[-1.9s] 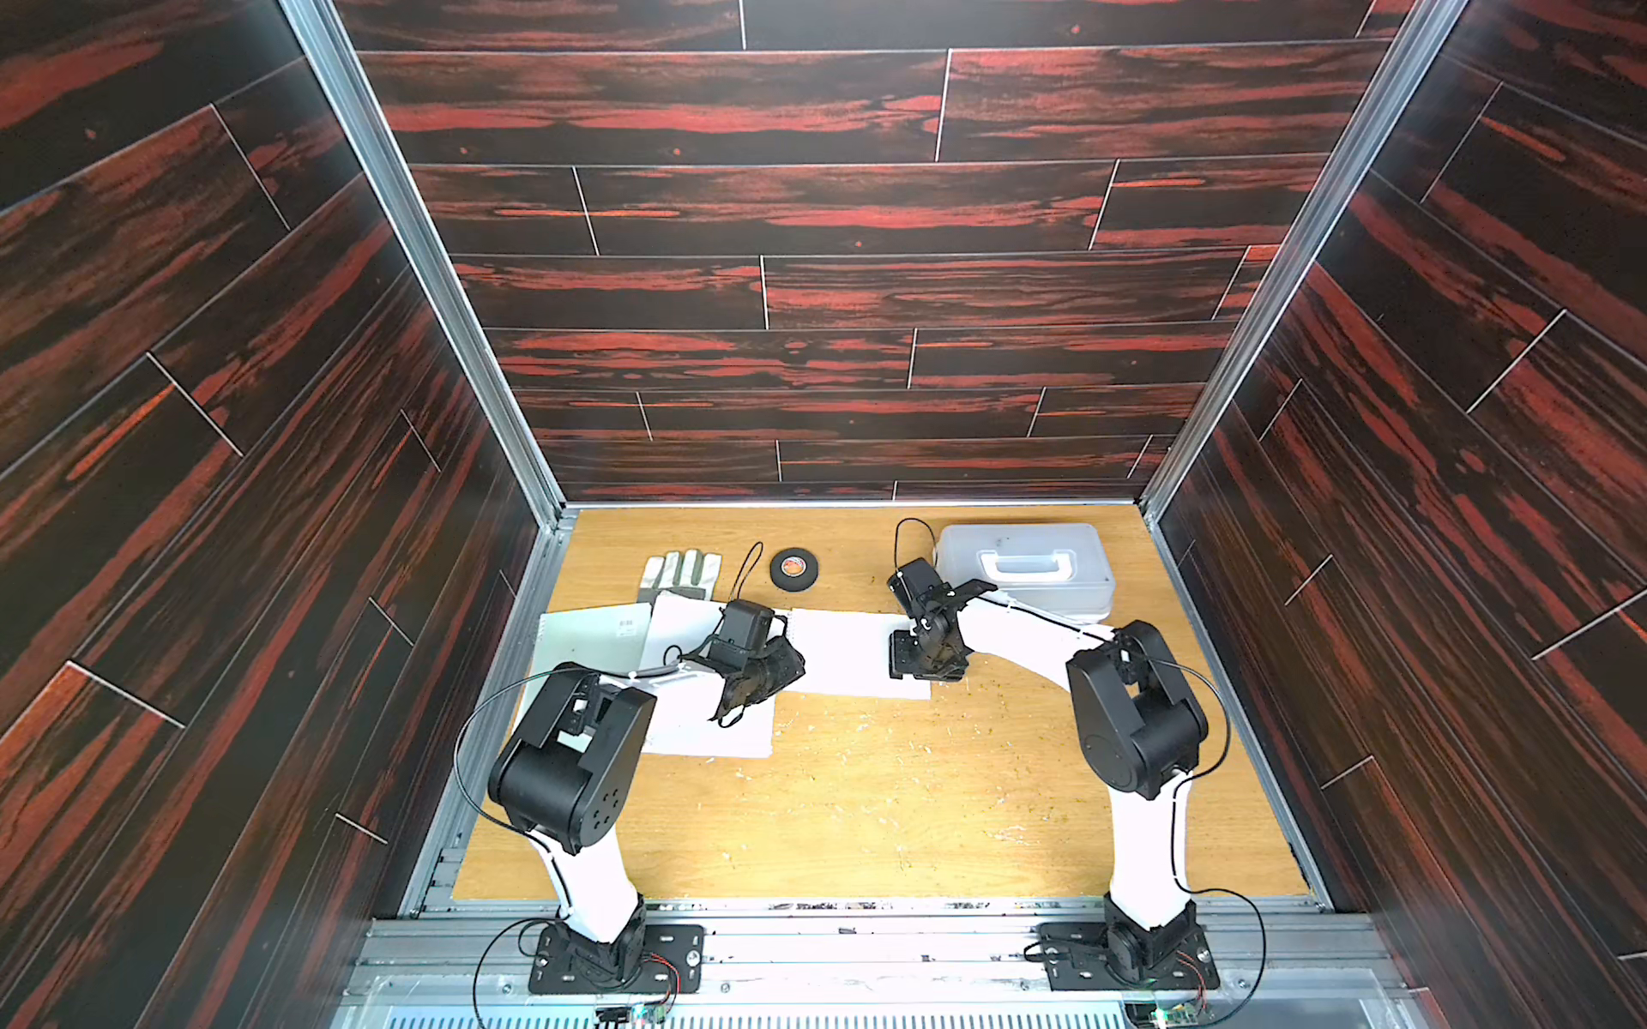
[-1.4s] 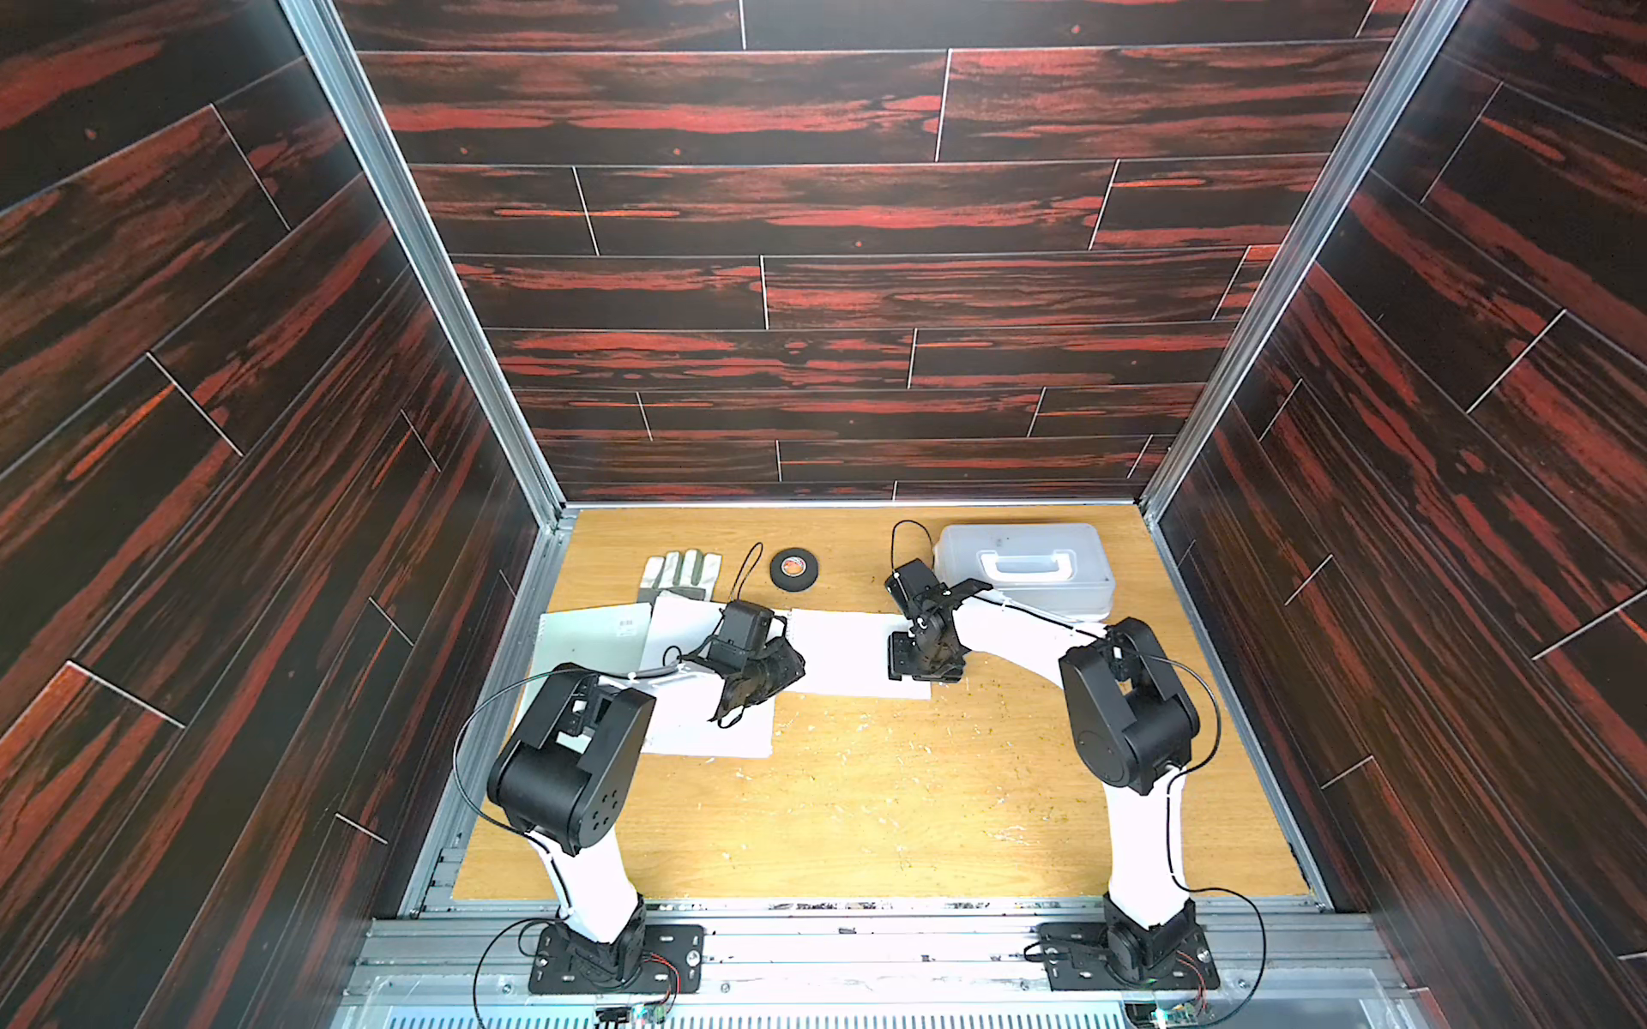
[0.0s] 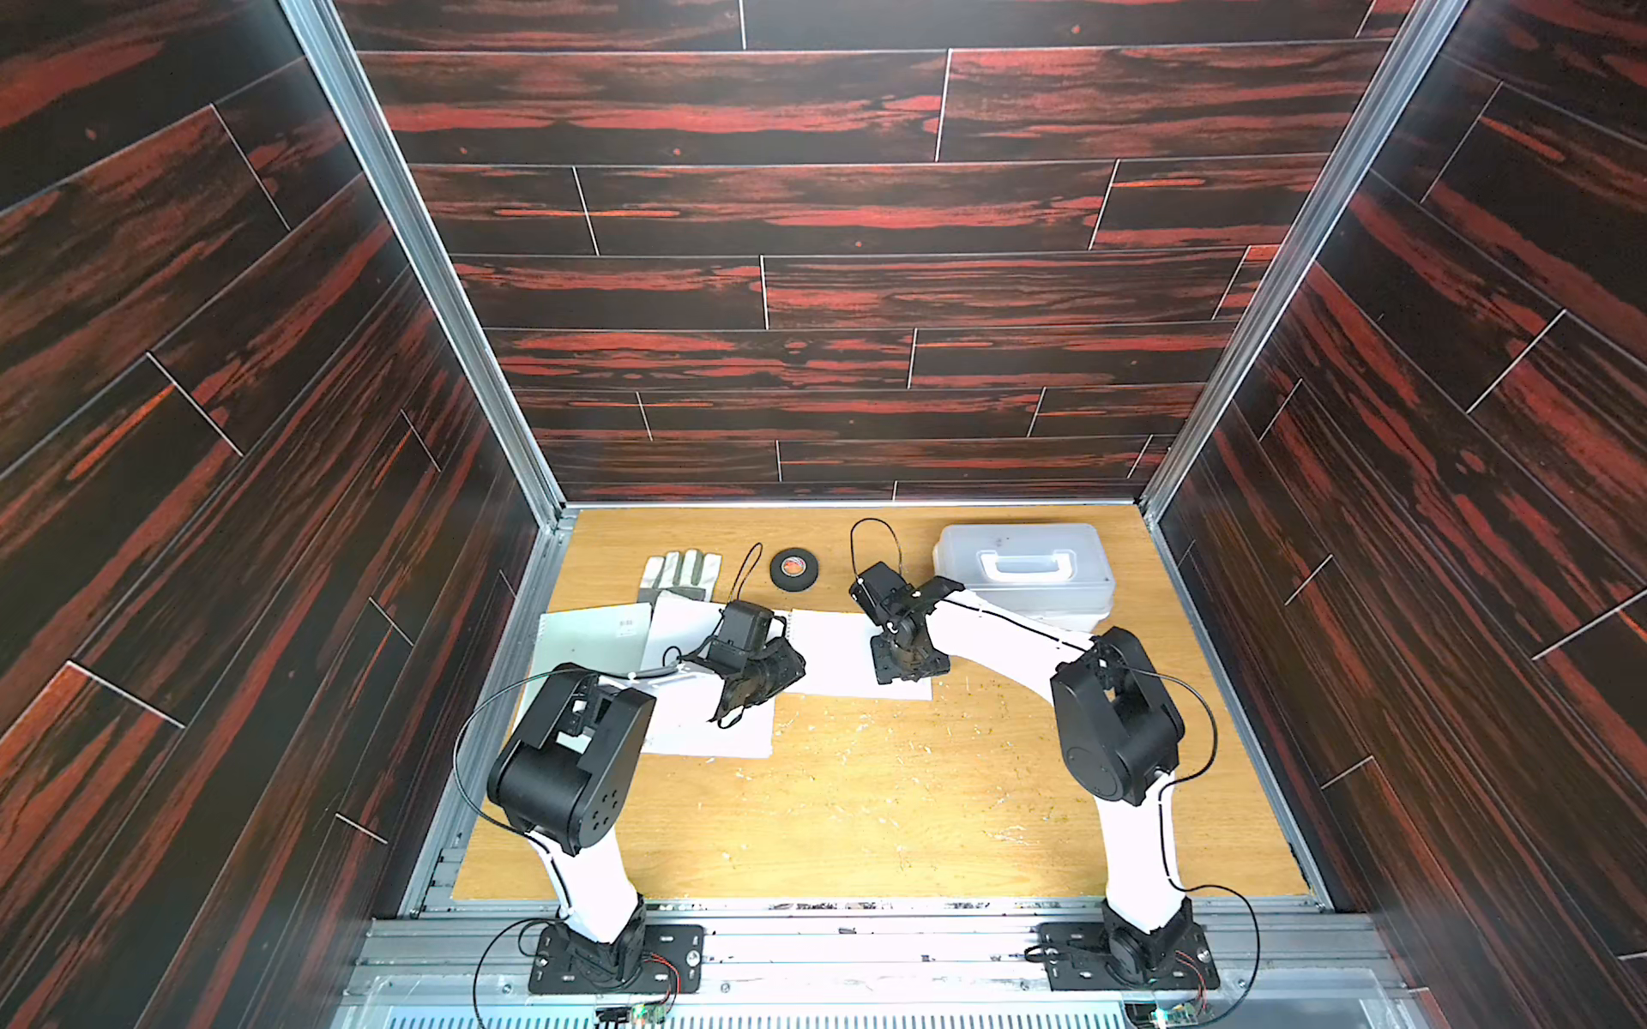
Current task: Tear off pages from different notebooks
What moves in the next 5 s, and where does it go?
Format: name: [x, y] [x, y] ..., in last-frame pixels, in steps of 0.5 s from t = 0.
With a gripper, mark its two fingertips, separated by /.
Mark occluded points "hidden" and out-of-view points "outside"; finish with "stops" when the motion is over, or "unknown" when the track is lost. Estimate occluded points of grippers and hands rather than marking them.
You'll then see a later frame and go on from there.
long white open notebook: [787, 648] [787, 648] [787, 648] [783, 653] [769, 658] [754, 661] stops
white notebook page: [857, 653] [857, 653] [857, 653] [854, 658] [842, 663] [826, 666] stops
pale green spiral notebook: [648, 679] [648, 679] [648, 679] [647, 679] [633, 681] [613, 684] stops
left gripper: [800, 659]/[800, 671] [800, 659]/[800, 671] [798, 659]/[798, 671] [840, 668]/[838, 681] [878, 675]/[875, 688] [895, 677]/[893, 689] [886, 685]/[883, 699] [880, 689]/[878, 705] stops

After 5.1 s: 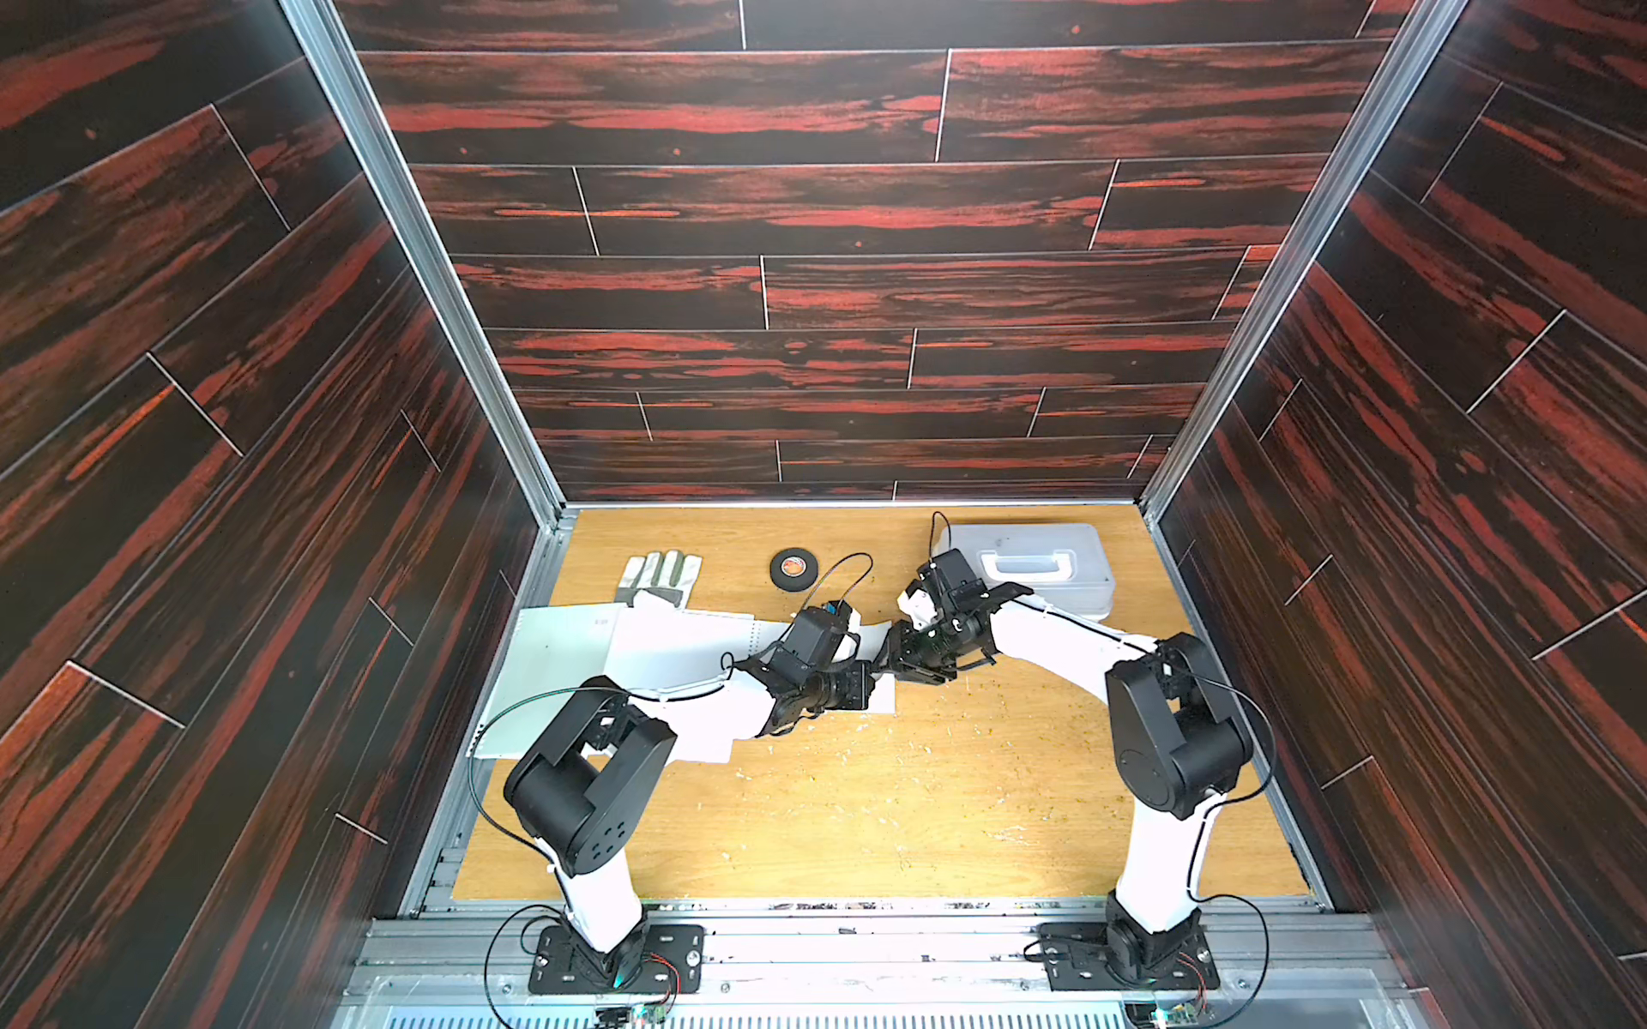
right gripper: [872, 666]/[893, 679] [867, 677]/[883, 684] [865, 674]/[880, 684] [867, 673]/[882, 684] [871, 672]/[887, 682] [873, 671]/[889, 678] [875, 680]/[890, 686] [875, 691]/[890, 698] stops

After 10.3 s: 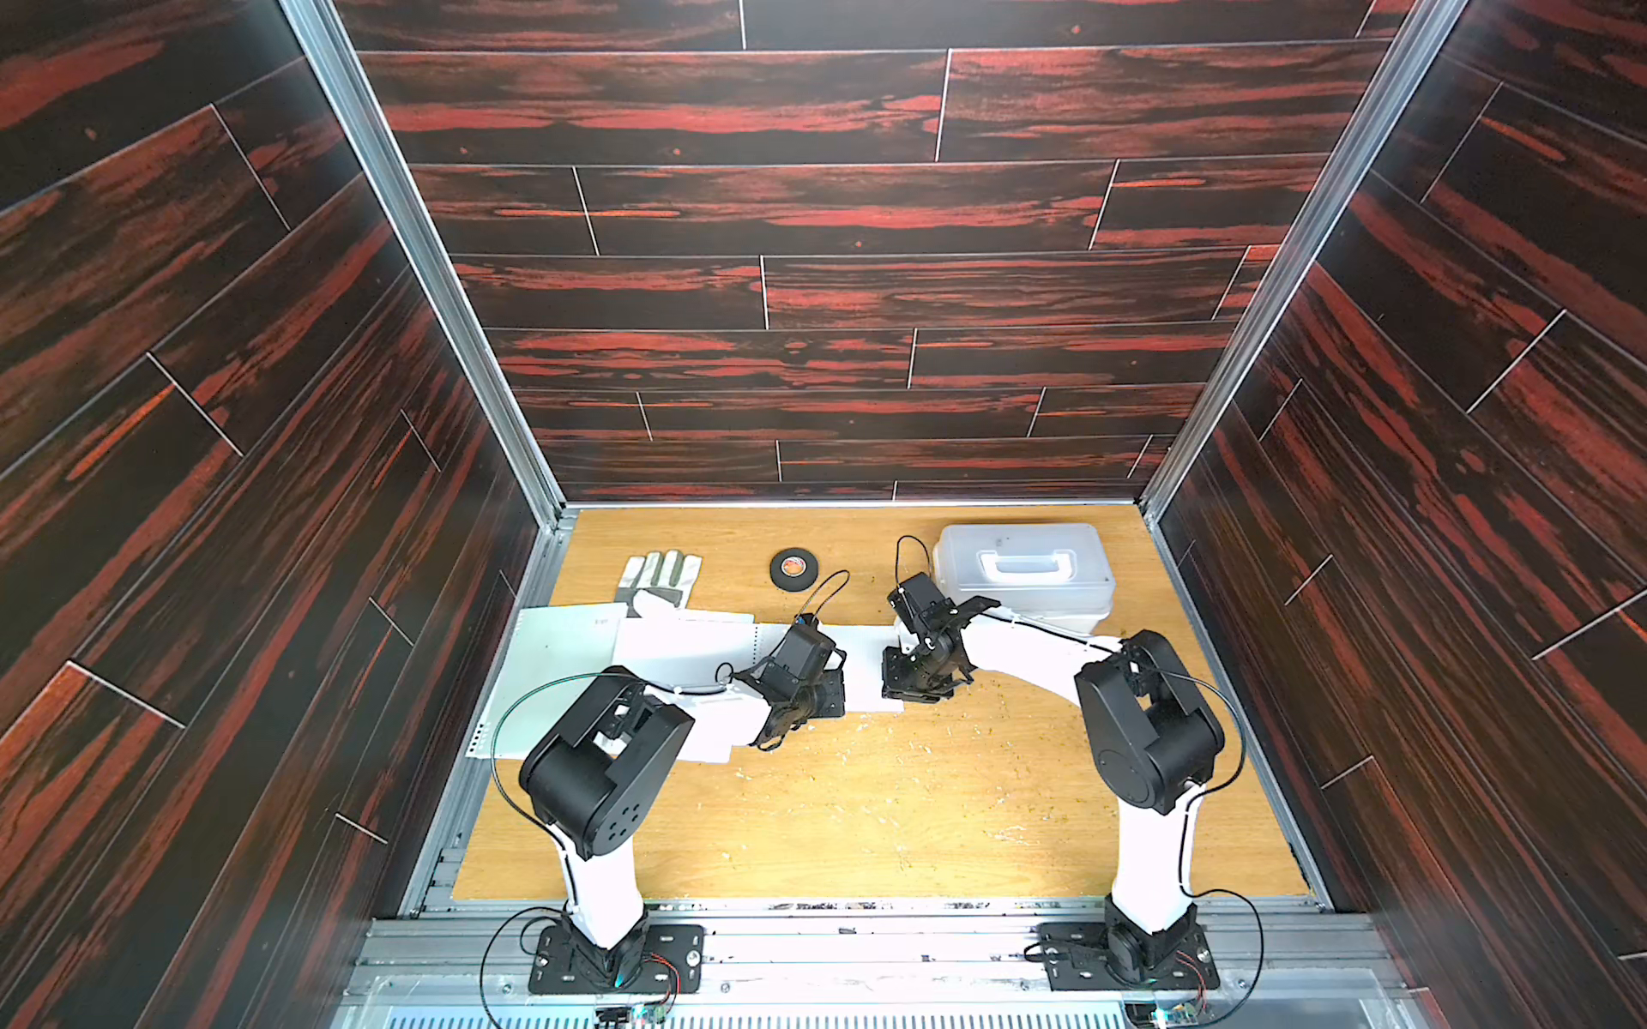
long white open notebook: [757, 666] [758, 666] [759, 666] [760, 666] [764, 667] [775, 674] [789, 701] [803, 728] [844, 684] [847, 687] [849, 702]
white notebook page: [831, 669] [831, 667] [831, 666] [831, 664] [834, 666] [850, 678] [865, 701] [880, 723] [916, 684] stops
left gripper: [844, 695]/[839, 713] [844, 695]/[839, 713] [844, 695]/[839, 713] [844, 695]/[839, 713] [837, 697]/[833, 715] [809, 688]/[806, 706] [798, 658]/[794, 673] [787, 628]/[782, 641] [798, 661]/[795, 669] [806, 633]/[800, 638] [815, 642]/[811, 649]
right gripper: [885, 695]/[901, 700] [870, 689]/[885, 695] [854, 681]/[869, 690] [839, 665]/[852, 678] [835, 653]/[848, 663] [851, 670]/[863, 680] [848, 703]/[868, 722] [844, 736]/[872, 764] [885, 661]/[908, 695] [878, 656]/[911, 710] [888, 650]/[920, 703]

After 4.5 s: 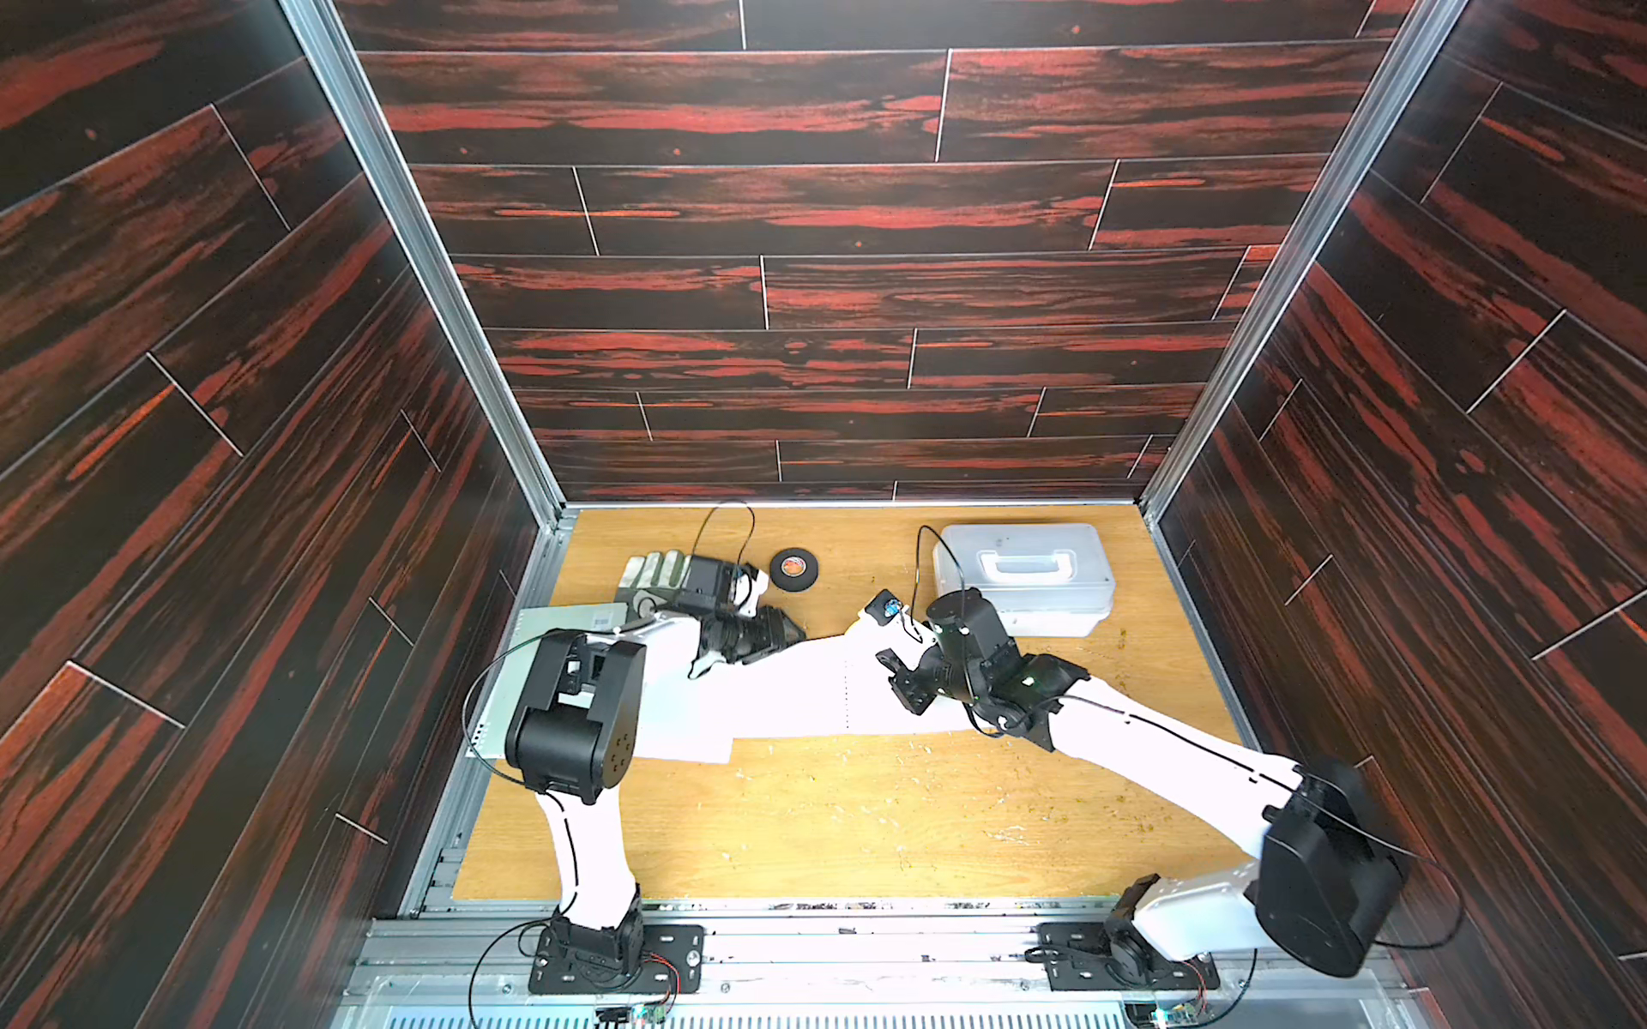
long white open notebook: [847, 687] [849, 702] [851, 717] [856, 696] [859, 696] [855, 726] [854, 739] [862, 742] [871, 742] stops
left gripper: [806, 633]/[800, 638] [815, 642]/[811, 649] [824, 652]/[821, 659] [829, 635]/[826, 646] [816, 624]/[814, 633] [819, 641]/[817, 649] [831, 687]/[829, 695] [838, 698]/[835, 706] [843, 699]/[841, 706] stops

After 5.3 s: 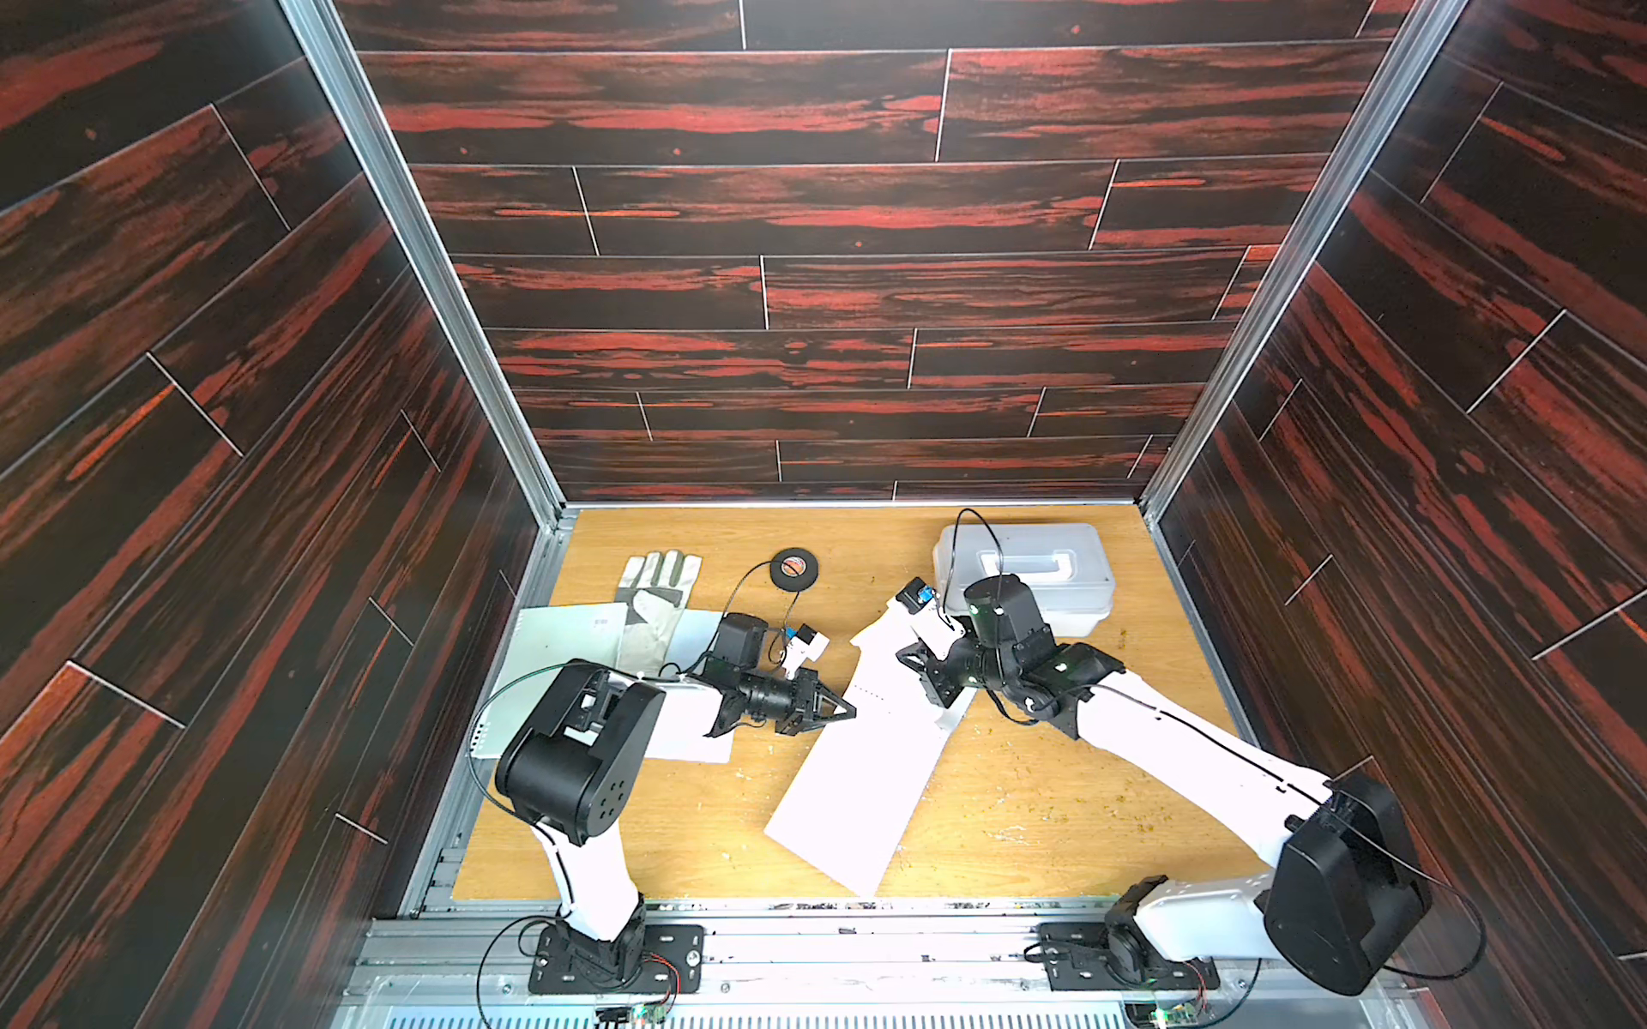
long white open notebook: [885, 746] [868, 726] [854, 715] [844, 715] [845, 714] [847, 713] [847, 713] [847, 713] [845, 705] [842, 695] [827, 702]
white notebook page: [924, 682] [916, 663] [911, 660] [904, 667] [890, 676] [876, 684] [879, 666] [890, 665] [891, 683] [952, 694] [1029, 714]
left gripper: [857, 710]/[854, 718] [840, 695]/[837, 703] [826, 685]/[824, 693] [817, 682]/[815, 690] [810, 683]/[808, 691] [803, 684]/[801, 692] [813, 682]/[810, 690] [818, 682]/[815, 689] [822, 674]/[820, 682] [816, 669]/[814, 677] [797, 678]/[794, 686]
right gripper: [898, 653]/[942, 705] [900, 636]/[921, 680] [896, 638]/[907, 676] [885, 653]/[898, 689] [860, 672]/[880, 708] [835, 691]/[861, 727] [846, 660]/[864, 696] [864, 651]/[878, 679] [889, 666]/[902, 690] [966, 702]/[982, 711] [1076, 731]/[1096, 741]

